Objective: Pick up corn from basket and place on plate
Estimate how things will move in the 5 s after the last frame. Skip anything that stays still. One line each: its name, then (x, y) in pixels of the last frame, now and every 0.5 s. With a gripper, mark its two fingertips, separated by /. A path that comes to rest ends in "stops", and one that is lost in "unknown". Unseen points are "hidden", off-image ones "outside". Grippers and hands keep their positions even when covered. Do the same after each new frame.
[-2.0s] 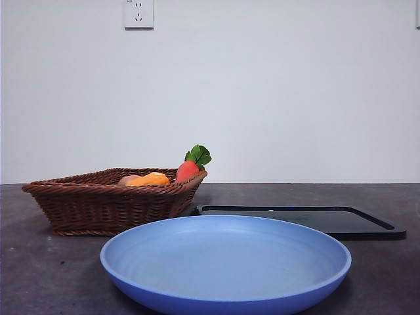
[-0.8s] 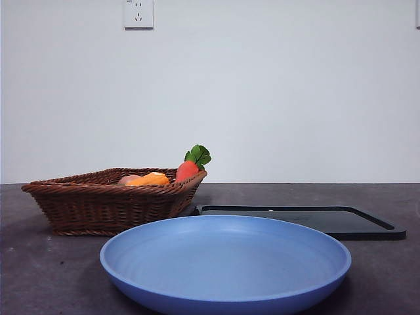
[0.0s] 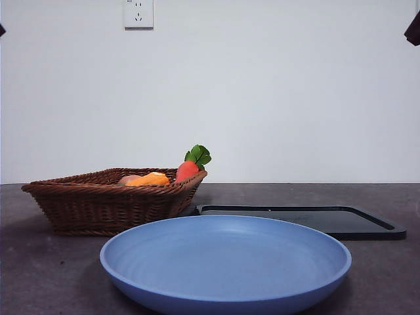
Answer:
blue plate: (226, 264) (226, 264) (226, 264) (231, 258) (262, 230) (324, 123) (332, 125) (332, 125) (328, 139) (303, 195) (302, 198)
orange-yellow corn cob: (146, 185) (146, 185) (146, 185) (146, 185) (146, 185) (146, 185) (146, 185) (147, 185) (156, 149) (223, 106) (271, 177)
left gripper: (5, 32)/(33, 0) (25, 5)/(56, 0) (25, 5)/(56, 0) (25, 17)/(57, 6) (23, 74)/(64, 30) (103, 127)/(145, 113) (119, 187)/(158, 185) (120, 194)/(149, 193) (137, 160)/(162, 161) (207, 127)/(232, 112) (241, 183)/(276, 181)
right gripper: (406, 36)/(415, 45) (348, 76)/(374, 113) (313, 187)/(344, 210) (311, 236)/(326, 243) (334, 207)/(346, 211) (393, 117)/(404, 125) (404, 118)/(413, 126) (404, 118)/(413, 126) (398, 133)/(408, 140) (373, 194)/(383, 199) (372, 196)/(382, 202)

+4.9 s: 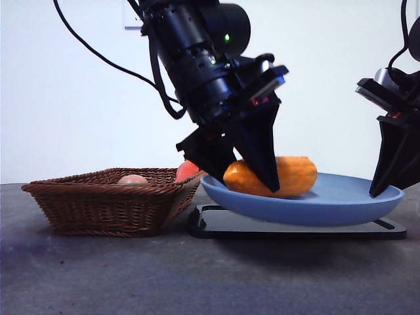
blue plate: (302, 198) (302, 199) (297, 195) (286, 202) (284, 208) stops
orange-yellow corn cob: (270, 177) (275, 180) (287, 180) (296, 193) (295, 201) stops
left gripper: (241, 191)/(276, 192) (239, 152)/(275, 139) (229, 81)/(264, 66) outside outside outside outside outside outside outside outside
right gripper: (372, 196)/(382, 201) (371, 196)/(381, 202) (364, 189)/(373, 194) (344, 194)/(353, 199) (339, 200)/(354, 215) (364, 107)/(391, 121) (399, 26)/(419, 40) (414, 69)/(419, 78) (413, 69)/(419, 74) stops

